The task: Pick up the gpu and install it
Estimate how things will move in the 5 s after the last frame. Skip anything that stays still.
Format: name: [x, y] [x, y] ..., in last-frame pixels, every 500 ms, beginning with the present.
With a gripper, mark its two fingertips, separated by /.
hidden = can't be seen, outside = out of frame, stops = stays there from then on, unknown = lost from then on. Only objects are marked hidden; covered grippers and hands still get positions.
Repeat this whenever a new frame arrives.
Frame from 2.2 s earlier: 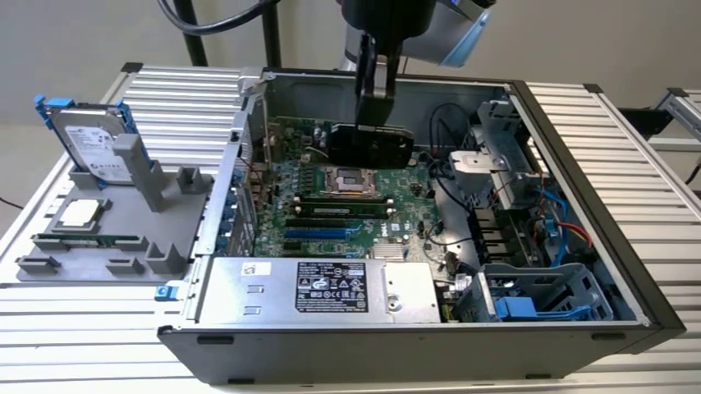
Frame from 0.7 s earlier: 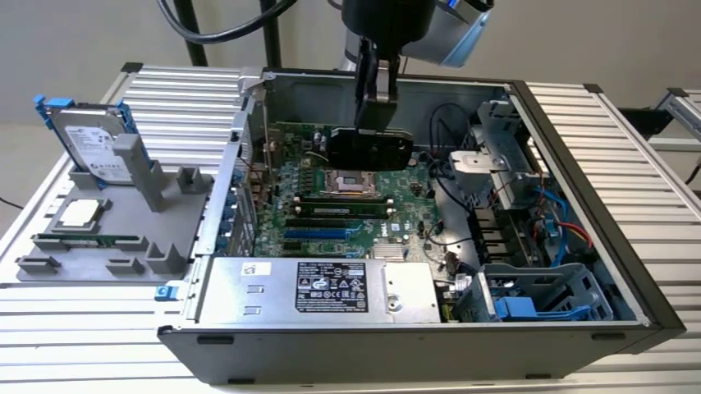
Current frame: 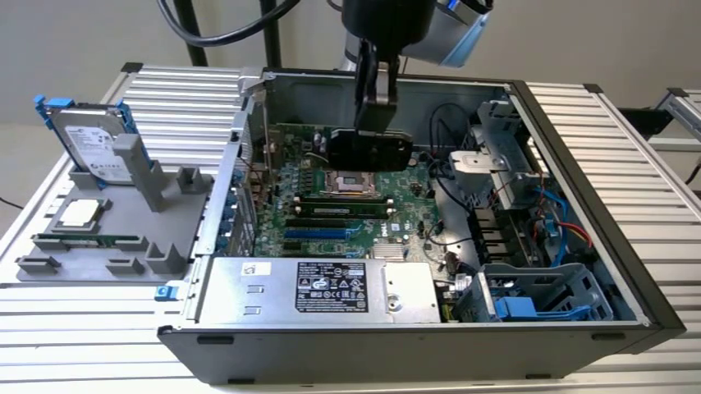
graphics card with black cooler: [337, 148] [337, 150] [337, 152] [337, 153] [337, 155] [336, 156] [336, 157] stops
gripper: [362, 142]/[362, 142] [361, 144]/[361, 144] [361, 147]/[361, 147] [361, 148]/[361, 148] [360, 150]/[360, 150] [360, 151]/[360, 151] [360, 151]/[360, 151] [360, 153]/[360, 153] stops

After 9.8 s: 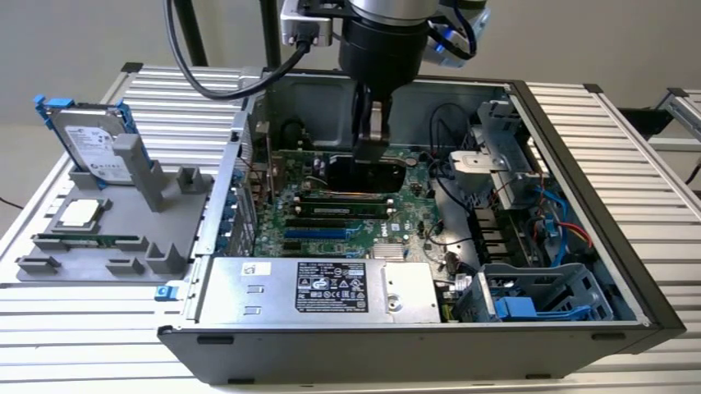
graphics card with black cooler: [334, 172] [333, 173] [333, 174] [333, 176] [333, 178] [332, 180] [332, 182] [331, 184] stops
gripper: [358, 167]/[358, 167] [358, 168]/[358, 168] [357, 170]/[357, 170] [357, 172]/[357, 172] [356, 174]/[356, 174] [356, 177]/[356, 177] [355, 178]/[355, 178] [355, 180]/[355, 180] stops

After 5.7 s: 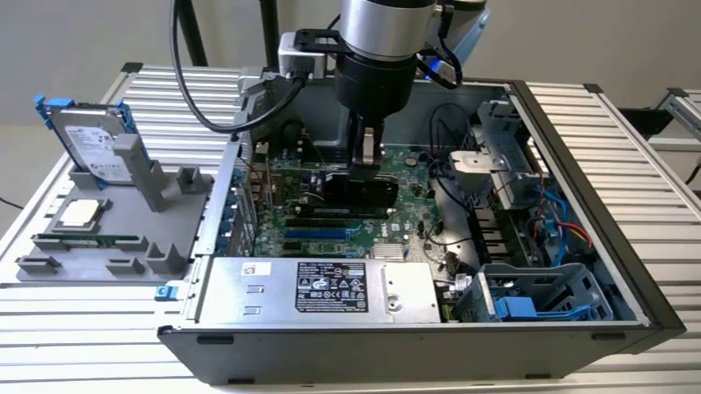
graphics card with black cooler: [330, 188] [330, 188] [329, 190] [326, 193] [322, 196] [319, 199] [316, 202] [313, 206] [311, 209] stops
gripper: [353, 184]/[353, 184] [353, 184]/[353, 184] [353, 184]/[353, 184] [349, 188]/[349, 188] [345, 191]/[345, 191] [341, 195]/[341, 195] [338, 198]/[338, 198] [336, 202]/[336, 202] [334, 206]/[334, 206] stops

